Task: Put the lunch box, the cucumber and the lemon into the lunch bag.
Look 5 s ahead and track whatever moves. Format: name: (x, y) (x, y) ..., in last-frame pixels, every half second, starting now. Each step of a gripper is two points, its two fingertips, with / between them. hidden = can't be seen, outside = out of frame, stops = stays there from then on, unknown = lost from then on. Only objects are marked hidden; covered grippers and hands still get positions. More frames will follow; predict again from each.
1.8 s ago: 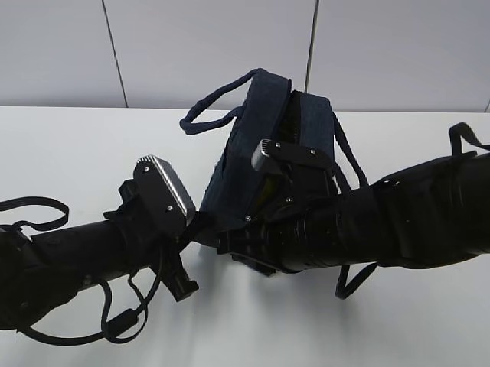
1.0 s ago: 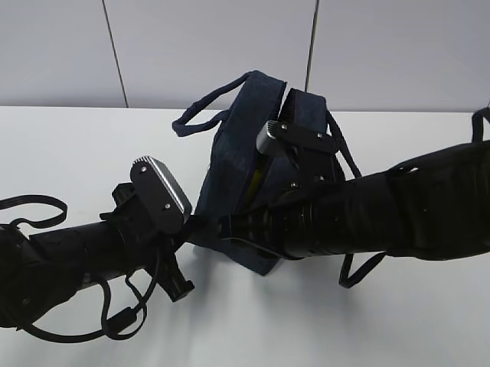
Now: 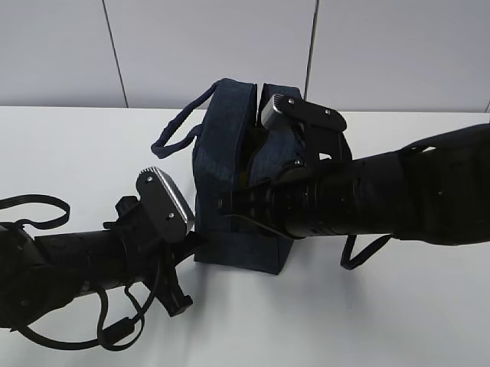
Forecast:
robot's left gripper: (205, 246)/(206, 246) (203, 251)/(203, 251) (186, 284)/(186, 284) (185, 230)/(185, 230) (147, 197)/(156, 204) (142, 158)/(168, 175) (145, 171)/(168, 186) (150, 172)/(168, 181) (155, 158)/(170, 172) (183, 161)/(198, 176) (190, 158)/(204, 171)
robot's right gripper: (229, 216)/(229, 216) (229, 201)/(229, 201) (226, 193)/(226, 193) stops

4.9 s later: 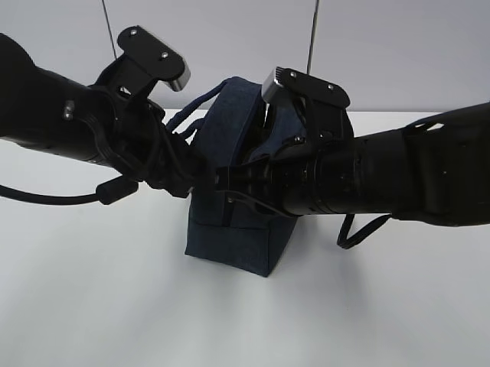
dark blue lunch bag: (244, 175) (245, 175) (244, 175) (243, 175) (242, 175) (242, 175) (242, 176) (241, 177) (239, 179) (237, 183) (236, 188)
robot's left gripper: (188, 153)/(203, 167) (193, 164)/(207, 175) (201, 173)/(203, 175) (201, 179)/(202, 179) (201, 181)/(202, 182) (201, 186)/(202, 187) (201, 190)/(202, 190) (200, 191)/(201, 192) (198, 193)/(199, 194) (207, 209)/(208, 210) (207, 213)/(207, 214)
robot's right gripper: (226, 193)/(226, 193) (226, 192)/(226, 192) (226, 192)/(226, 192) (226, 191)/(226, 191) (217, 173)/(217, 173) (215, 168)/(215, 168) (215, 160)/(215, 160) (219, 134)/(219, 134) (228, 129)/(228, 129) (227, 127)/(227, 127) (226, 121)/(226, 121)

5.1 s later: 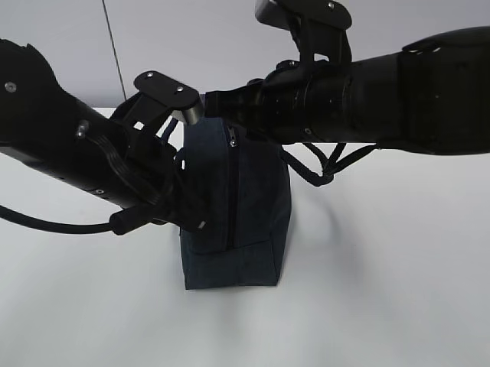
dark blue lunch bag: (235, 189) (231, 190) (227, 190) (225, 190) (227, 191) (227, 192) (227, 194) (225, 196) (216, 205) (211, 211) (210, 211)
robot's left gripper: (203, 210)/(204, 211) (187, 204)/(188, 205) (175, 216)/(176, 216) (176, 218)/(176, 219) (178, 221)/(179, 221) (179, 225)/(180, 226) (182, 233)/(183, 233) (179, 233)/(180, 234) (167, 240)/(168, 240) (158, 241)/(159, 242) (157, 241)/(157, 242)
robot's right gripper: (224, 117)/(224, 117) (228, 116)/(228, 116) (229, 112)/(229, 112) (229, 91)/(229, 91) (241, 87)/(241, 87) (238, 79)/(238, 79) (232, 72)/(232, 72) stops

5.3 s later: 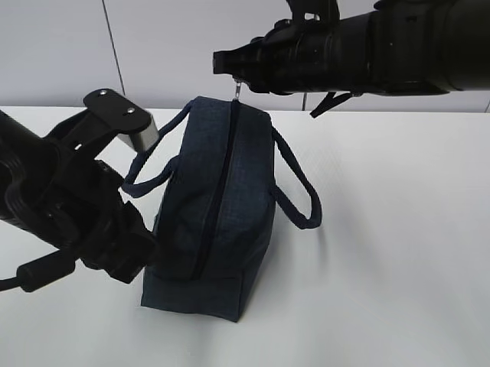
dark blue lunch bag: (214, 209) (214, 208) (214, 207) (214, 207) (211, 207) (203, 208) (185, 209) (168, 209) (156, 205) (149, 202) (145, 202)
robot's left gripper: (151, 244)/(159, 252) (153, 194)/(178, 211) (151, 128)/(178, 134) (179, 124)/(206, 125) (187, 147)/(209, 147) (182, 157)/(183, 157) (167, 162)/(167, 162) (148, 160)/(149, 160) (138, 150)/(139, 150) (129, 141)/(130, 142) (126, 140)/(127, 140)
robot's right gripper: (235, 71)/(235, 71) (236, 70)/(236, 70) (235, 70)/(235, 70) (235, 70)/(235, 70) (235, 70)/(235, 70) (231, 69)/(231, 69) (228, 69)/(228, 69) (226, 69)/(226, 69) (226, 69)/(226, 69) (229, 69)/(229, 69) (228, 79)/(228, 79)

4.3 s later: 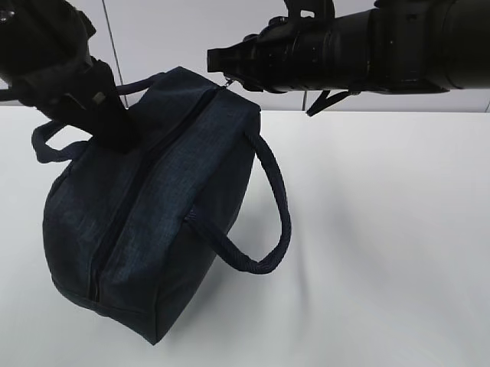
dark blue lunch bag: (150, 202) (147, 202) (144, 202) (140, 203) (137, 203) (147, 209) (154, 220) (182, 205) (212, 187) (238, 172) (239, 181)
robot's left gripper: (132, 144)/(132, 144) (129, 140)/(129, 141) (126, 140)/(127, 140) (121, 131)/(122, 131) (120, 131)/(120, 131) (130, 147)/(131, 147) (139, 147)/(140, 148) (174, 133)/(175, 133) (216, 106)/(217, 106) (234, 105)/(235, 104) (236, 127)/(237, 126)
robot's right gripper: (228, 69)/(228, 69) (229, 73)/(229, 73) (231, 81)/(231, 81) (235, 88)/(235, 88) (233, 92)/(233, 92) (235, 94)/(235, 94) (215, 89)/(242, 90) outside outside outside outside

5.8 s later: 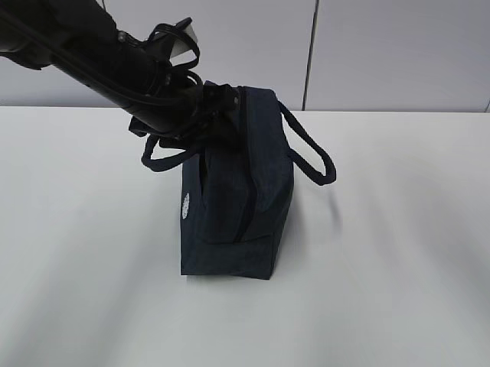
robot's left gripper: (220, 149)/(241, 144) (187, 111)/(218, 109) (77, 2)/(115, 10) outside outside stops

